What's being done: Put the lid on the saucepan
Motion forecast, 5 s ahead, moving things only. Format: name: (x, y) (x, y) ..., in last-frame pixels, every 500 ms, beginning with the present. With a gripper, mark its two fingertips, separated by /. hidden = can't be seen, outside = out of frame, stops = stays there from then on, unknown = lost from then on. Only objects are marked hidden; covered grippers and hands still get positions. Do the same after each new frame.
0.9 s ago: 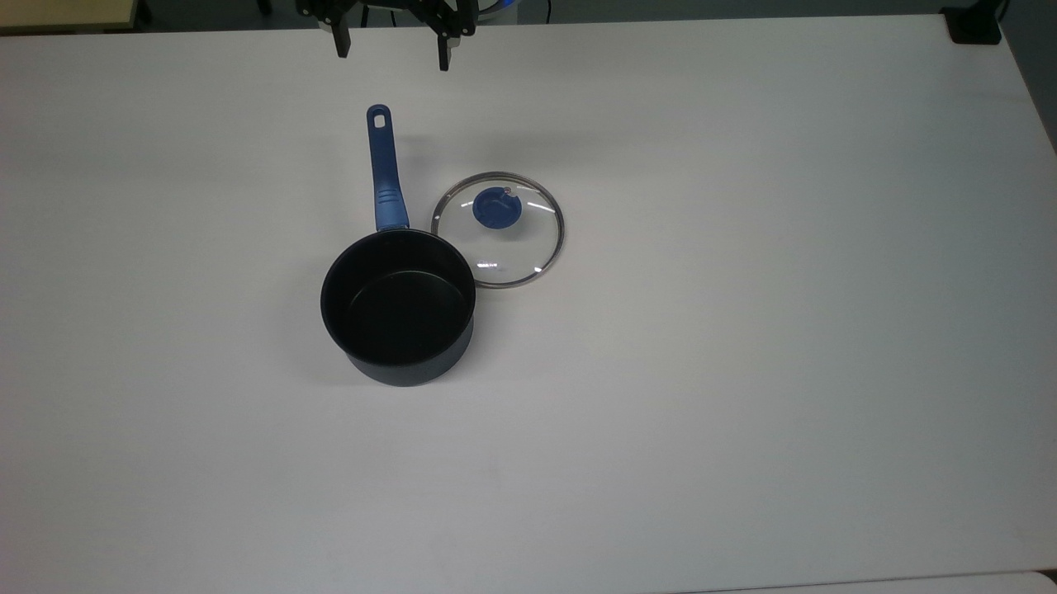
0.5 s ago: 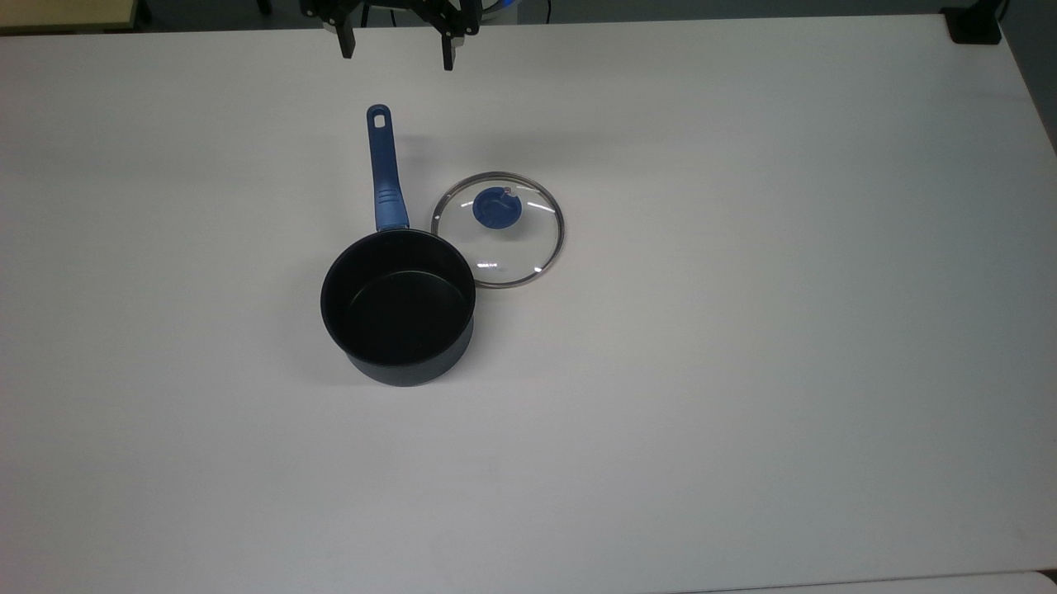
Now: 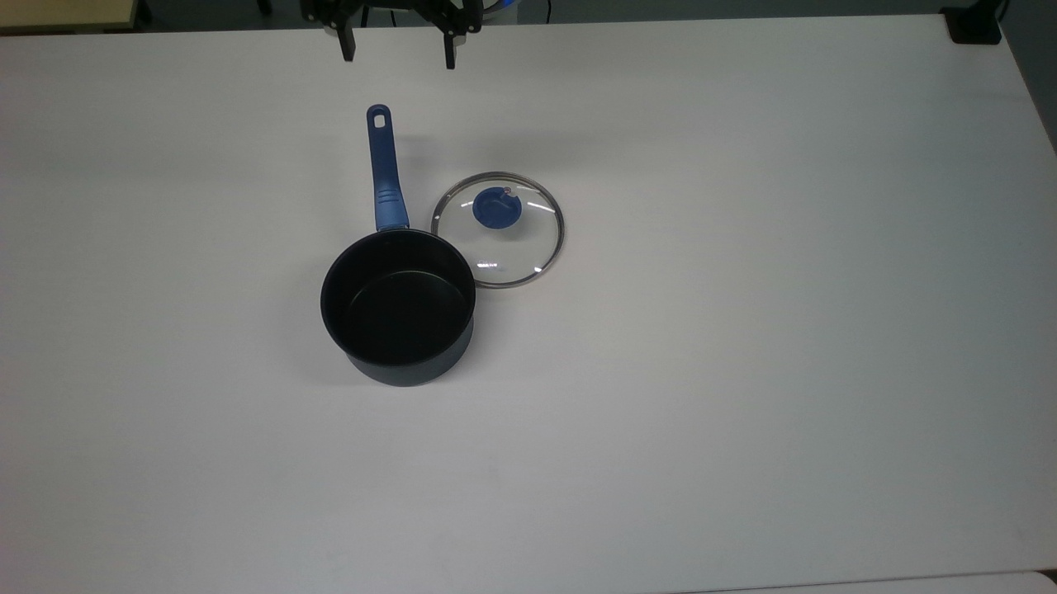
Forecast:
glass lid with blue knob: (497, 229) (497, 229) (497, 229) (499, 229) (526, 208) (479, 204) (405, 273) (398, 296) stops
gripper: (356, 57)/(447, 63) (421, 124)/(498, 104) (470, 205)/(534, 184) (473, 221)/(525, 207) (501, 203)/(543, 193) (472, 184)/(525, 178) (351, 255)/(406, 254) (367, 281)/(418, 278) (358, 280)/(424, 278) (338, 240)/(425, 243) (371, 96)/(463, 109)

